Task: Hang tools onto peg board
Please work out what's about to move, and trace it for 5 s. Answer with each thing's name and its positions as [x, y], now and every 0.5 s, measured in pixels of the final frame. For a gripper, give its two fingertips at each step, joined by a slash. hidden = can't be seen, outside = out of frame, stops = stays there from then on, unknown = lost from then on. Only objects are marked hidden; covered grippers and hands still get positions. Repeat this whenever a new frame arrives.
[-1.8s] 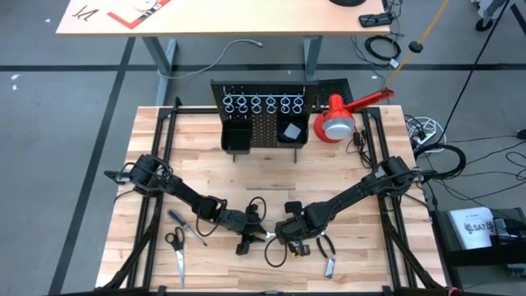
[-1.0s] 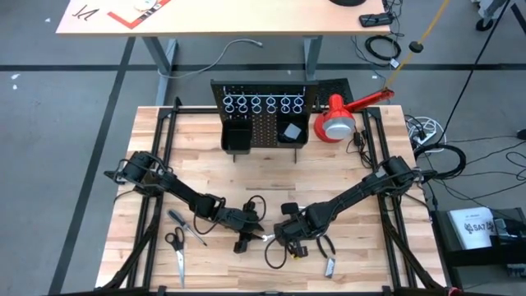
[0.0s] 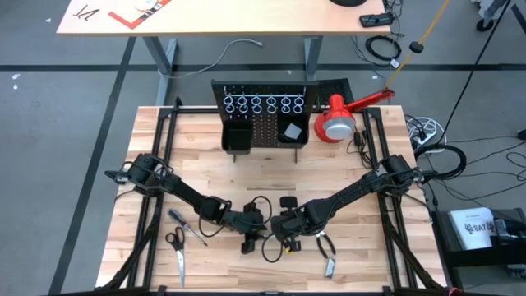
robot's left gripper: [261, 228]/[262, 236] [263, 232]/[262, 240] [262, 231]/[261, 243] [259, 223]/[261, 233] [262, 233]/[261, 241] [262, 242]/[261, 245] [254, 239]/[254, 239] [249, 225]/[249, 226] [241, 219]/[241, 220] [237, 215]/[236, 216] [237, 215]/[236, 216]
robot's right gripper: [280, 228]/[279, 223] [278, 227]/[278, 222] [279, 226]/[278, 221] [279, 229]/[278, 220] [281, 233]/[280, 224] [282, 234]/[280, 225] [283, 235]/[280, 226] [284, 235]/[281, 227] [285, 234]/[281, 227] [279, 216]/[277, 207] [275, 203]/[274, 195]

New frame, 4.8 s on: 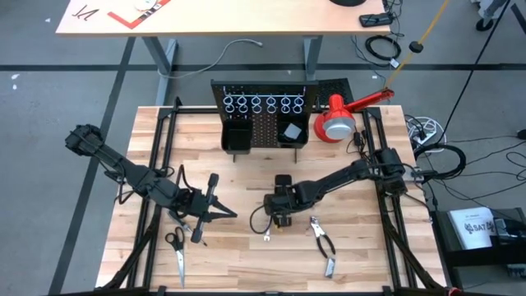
silver combination wrench: hidden hidden hidden [300, 208] [293, 213] [275, 222] [270, 224] [270, 224] [270, 224] [270, 223] hidden
robot's left gripper: [237, 215]/[236, 216] [236, 216]/[236, 217] [236, 216]/[236, 217] [236, 216]/[236, 216] [236, 216]/[236, 216] [236, 216]/[236, 216] [235, 211]/[235, 212] [246, 219]/[247, 223] [255, 217]/[259, 228] stops
robot's right gripper: [275, 202]/[275, 194] [289, 209]/[289, 200] [288, 210]/[288, 201] [288, 207]/[288, 205] [278, 205]/[278, 205] [263, 214]/[263, 214] [260, 213]/[260, 213] [260, 213]/[260, 213] [261, 213]/[261, 213] [269, 221]/[269, 218] [268, 224]/[266, 214]

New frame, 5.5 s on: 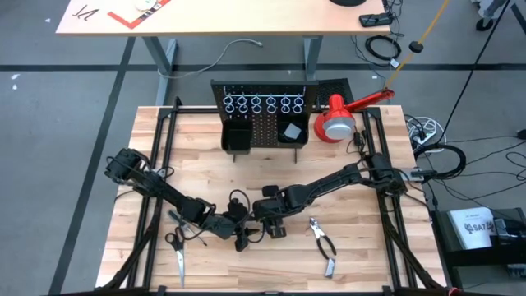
silver combination wrench: hidden hidden hidden hidden hidden hidden [251, 216] [258, 181] [266, 147] [275, 109] [285, 79]
robot's left gripper: [257, 220]/[259, 231] [257, 220]/[259, 231] [256, 221]/[259, 232] [256, 220]/[258, 231] [256, 220]/[258, 231] [257, 219]/[259, 231] [255, 217]/[256, 229] [250, 204]/[250, 218] [235, 177]/[235, 192] [230, 170]/[231, 186] [228, 171]/[228, 187]
robot's right gripper: [266, 218]/[265, 212] [267, 217]/[267, 217] [263, 221]/[262, 216] [266, 221]/[265, 215] [265, 219]/[265, 217] [261, 216]/[261, 215] [257, 204]/[257, 203] [253, 184]/[254, 183] [262, 153]/[263, 152] [274, 107]/[275, 105] [281, 79]/[282, 78]

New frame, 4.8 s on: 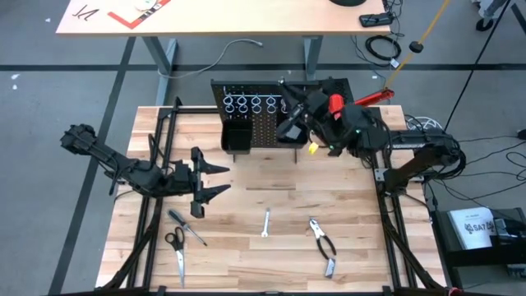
silver combination wrench: [282, 83] [288, 72] [290, 78] [292, 87] [303, 87] [308, 85] [305, 86] [300, 90] [301, 91] stops
robot's right gripper: [279, 85]/[280, 84] [286, 75]/[288, 74] [289, 75]/[291, 74] [289, 90]/[290, 88] [310, 94]/[311, 93] [303, 85]/[304, 84] [301, 84]/[302, 83] [296, 89]/[297, 88] [295, 91]/[297, 88] [294, 92]/[301, 86] [298, 90]/[306, 82]

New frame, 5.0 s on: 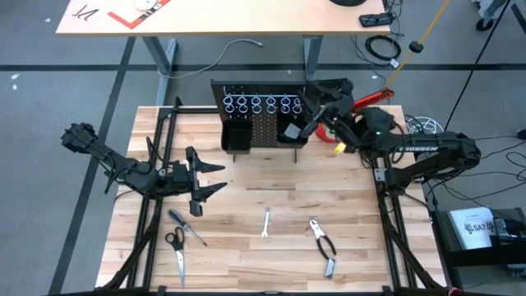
robot's left gripper: [225, 168]/[227, 183] [225, 168]/[227, 183] [225, 168]/[227, 183] [240, 201]/[237, 216] [252, 217]/[248, 230] [254, 212]/[252, 225] stops
robot's right gripper: [298, 90]/[306, 82] [281, 154]/[282, 142] [267, 210]/[265, 200] [266, 219]/[264, 210] [275, 218]/[272, 210] [265, 228]/[261, 221] [269, 227]/[263, 222] [268, 231]/[264, 228] [263, 233]/[261, 232] [263, 236]/[257, 231] [267, 235]/[266, 234]

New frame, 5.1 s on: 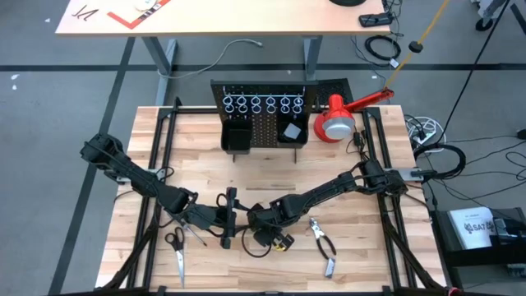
robot's right gripper: [267, 234]/[266, 234] [265, 231]/[263, 227] [272, 230]/[268, 222] [272, 225]/[271, 222] [271, 223]/[271, 223] [269, 223]/[269, 223] [270, 220]/[269, 216] [287, 243]/[278, 231] [303, 251]/[291, 239] [300, 247]/[289, 235] [297, 244]/[286, 232]

